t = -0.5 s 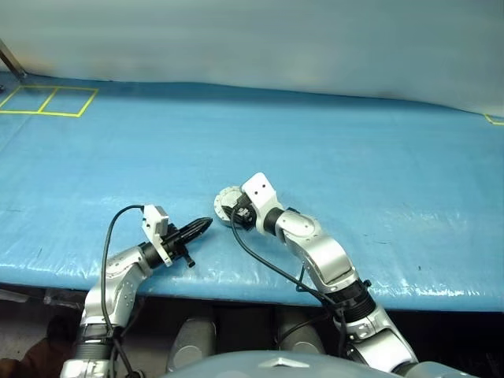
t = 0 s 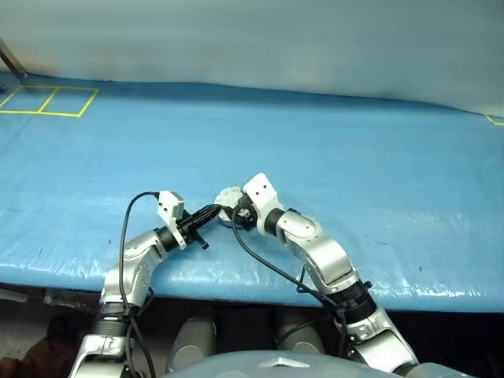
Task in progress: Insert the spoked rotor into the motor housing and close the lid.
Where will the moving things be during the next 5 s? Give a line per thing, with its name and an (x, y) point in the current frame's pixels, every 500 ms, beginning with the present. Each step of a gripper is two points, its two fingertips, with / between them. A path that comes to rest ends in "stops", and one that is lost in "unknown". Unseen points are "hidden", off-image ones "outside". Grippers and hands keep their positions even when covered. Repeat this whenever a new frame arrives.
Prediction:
round silver motor housing with lid: (234, 206) (237, 206) (240, 206) (241, 206) (239, 205) (238, 203) (242, 191) (237, 177) (223, 183) (216, 189) (217, 191)
left gripper: (220, 205)/(221, 207) (222, 206)/(224, 208) (225, 207)/(226, 209) (226, 208)/(227, 210) (225, 209)/(226, 211) (223, 208)/(225, 210) (216, 199)/(216, 204) (213, 187)/(215, 197) (218, 179)/(217, 195) (220, 179)/(217, 195) (223, 182)/(219, 196)
right gripper: (222, 206)/(231, 217) (232, 207)/(239, 216) (242, 208)/(247, 216) (248, 207)/(252, 215) (249, 205)/(253, 213) (249, 203)/(253, 212) (255, 192)/(259, 202) (252, 181)/(257, 192) (239, 185)/(244, 197) (233, 192)/(238, 202) (236, 183)/(243, 195)

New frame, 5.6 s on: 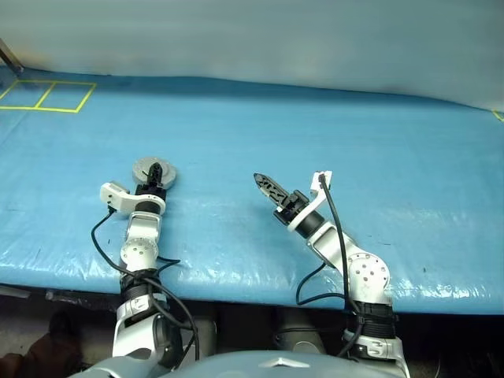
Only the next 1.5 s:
round silver motor housing with lid: (154, 173) (149, 176) (143, 178) (140, 180)
left gripper: (157, 162)/(159, 174) (179, 165)/(189, 180) (200, 168)/(220, 186) (225, 185)/(246, 211)
right gripper: (254, 173)/(259, 187) (261, 178)/(273, 183) (269, 184)/(287, 179) (274, 191)/(295, 179)

